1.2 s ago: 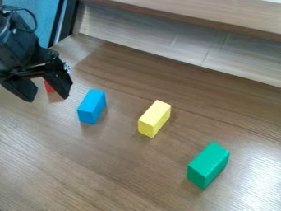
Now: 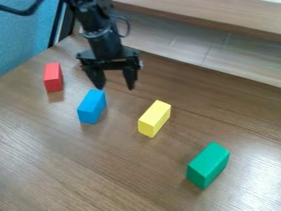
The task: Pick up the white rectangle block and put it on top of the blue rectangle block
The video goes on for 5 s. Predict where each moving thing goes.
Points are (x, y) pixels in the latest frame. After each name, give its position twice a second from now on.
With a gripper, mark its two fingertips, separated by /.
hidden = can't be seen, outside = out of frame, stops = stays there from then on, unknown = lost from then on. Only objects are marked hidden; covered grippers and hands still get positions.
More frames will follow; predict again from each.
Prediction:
yellow rectangular block: (154, 118) (154, 118) (154, 118) (154, 118) (153, 118) (146, 115) (137, 109) (107, 93) (91, 86) (86, 88) (86, 94)
black robot gripper: (101, 89)/(131, 89) (133, 100)/(165, 104) (138, 112)/(170, 117) (137, 121)/(168, 126) (139, 125)/(165, 130) (135, 120)/(159, 125) (126, 112)/(151, 118) (95, 99)/(121, 102) (80, 93)/(105, 94) (76, 95)/(100, 97) (73, 102)/(99, 103)

